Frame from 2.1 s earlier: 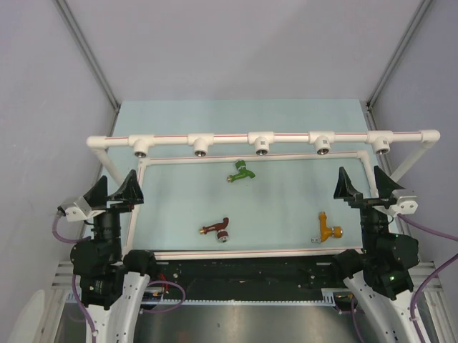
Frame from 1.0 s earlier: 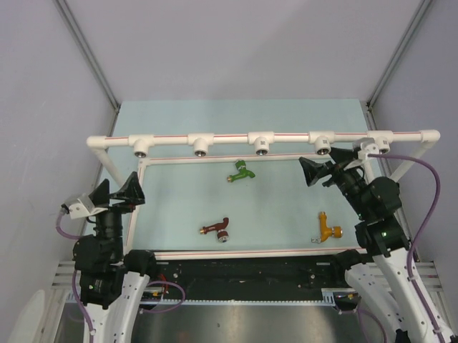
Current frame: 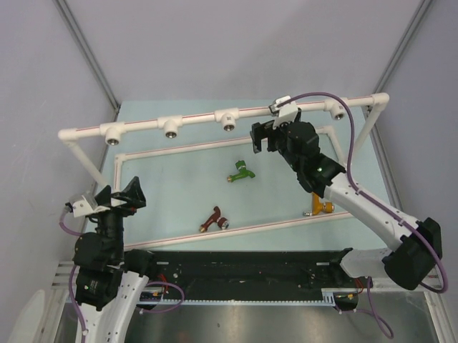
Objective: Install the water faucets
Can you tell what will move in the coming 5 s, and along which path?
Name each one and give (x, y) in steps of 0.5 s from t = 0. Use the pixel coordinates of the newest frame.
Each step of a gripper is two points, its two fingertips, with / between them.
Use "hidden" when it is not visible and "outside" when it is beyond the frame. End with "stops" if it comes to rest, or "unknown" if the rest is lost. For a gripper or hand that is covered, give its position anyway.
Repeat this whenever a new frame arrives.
white pipe frame: (227, 162) (224, 151) (223, 149) (223, 149) (223, 149) (226, 148) (233, 143) stops
orange faucet: (319, 205) (316, 188) (315, 184) (315, 184) (315, 184) (315, 183) (314, 178) (313, 173) (313, 173) (309, 172) (299, 171)
dark red faucet: (215, 220) (216, 210) (217, 208) (217, 208) (217, 208) (217, 207) (218, 205) stops
robot's right gripper: (251, 132)/(277, 122) (269, 105)/(295, 99) (253, 134)/(278, 124) (288, 166)/(311, 170) (325, 151)/(340, 166) (331, 145)/(342, 162) (328, 129)/(339, 143) (321, 125)/(336, 137) (320, 133)/(337, 144) (317, 154)/(335, 166) (302, 167)/(314, 173)

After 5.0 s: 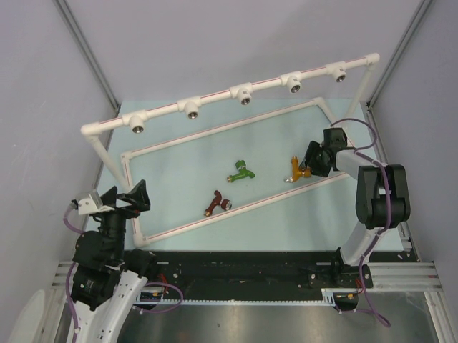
orange faucet: (298, 171) (288, 175) (275, 177) (261, 180) (247, 182) (244, 187) (239, 190) (223, 187) (222, 184) (225, 181) (228, 179)
robot's left gripper: (116, 185)/(142, 179) (117, 185)/(143, 179) (140, 179)/(161, 178) (199, 184)/(212, 178) (225, 179)/(236, 173) (243, 178)/(248, 174) (238, 177)/(240, 176) (218, 174)/(218, 174) (218, 172)/(218, 171) (221, 168)/(220, 167) (224, 169)/(224, 168)
robot's right gripper: (300, 167)/(312, 173) (293, 170)/(299, 172) (281, 168)/(288, 169) (265, 172)/(271, 172) (251, 172)/(257, 171) (245, 177)/(252, 175) (245, 179)/(258, 175) (256, 188)/(267, 175) (237, 202)/(240, 188) (227, 196)/(228, 187) (222, 189)/(221, 182)

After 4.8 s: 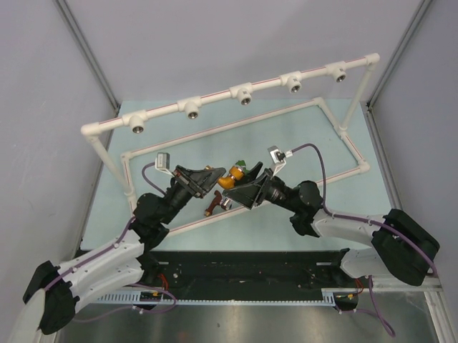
orange faucet: (228, 179) (229, 178) (240, 171) (314, 141) (327, 130) (327, 129) (318, 125) (315, 118) (356, 110) (355, 98) (354, 94)
robot's left gripper: (225, 169)/(224, 168) (225, 169)/(225, 168) (216, 169)/(217, 170) (164, 135)/(187, 141) (141, 112)/(173, 128) (146, 99)/(168, 119) (151, 95)/(166, 112) (159, 103)/(163, 110) stops
robot's right gripper: (223, 190)/(223, 182) (221, 186)/(221, 183) (234, 175)/(235, 173) (305, 146)/(308, 146) (319, 134)/(323, 134) (318, 132)/(322, 133) (311, 128)/(314, 127) (308, 122)/(313, 120) (347, 114)/(353, 114) (348, 103)/(354, 102) (348, 100)/(353, 98)

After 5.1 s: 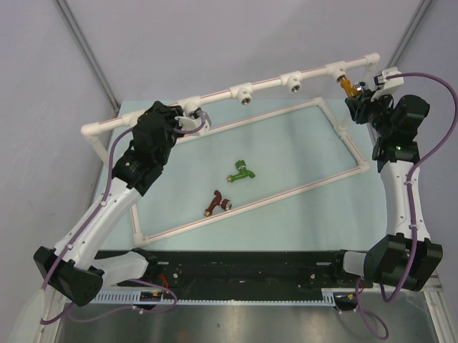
robot's right gripper: (349, 99)/(354, 97) (347, 99)/(352, 97) (349, 98)/(354, 96) (347, 96)/(353, 94) (345, 94)/(350, 92) (344, 93)/(348, 92) (344, 91)/(347, 92) (345, 90)/(346, 91) stops

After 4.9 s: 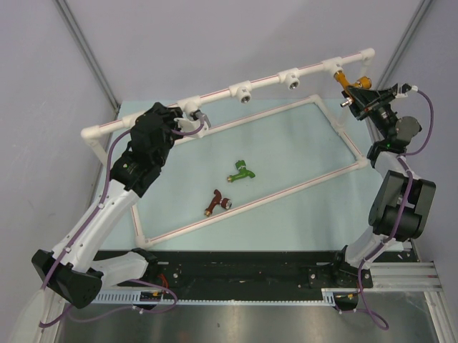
robot's right gripper: (347, 87)/(344, 90) (347, 87)/(344, 90) (352, 82)/(344, 92) (358, 80)/(348, 94) (372, 88)/(371, 103) (366, 80)/(382, 88) (349, 76)/(367, 83) (348, 83)/(363, 91) (343, 86)/(364, 86) (337, 95)/(360, 91) (340, 92)/(351, 91)

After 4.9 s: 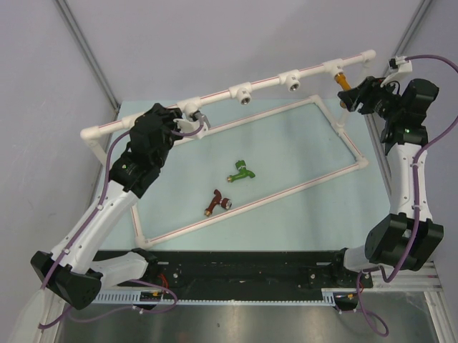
robot's right gripper: (339, 93)/(352, 92) (345, 88)/(348, 90) (342, 82)/(350, 90) (332, 97)/(345, 103) (318, 101)/(331, 104) (319, 97)/(328, 103) (328, 89)/(334, 98) (367, 76)/(374, 85) (349, 76)/(376, 75) (340, 82)/(368, 82) (371, 81)/(393, 91)

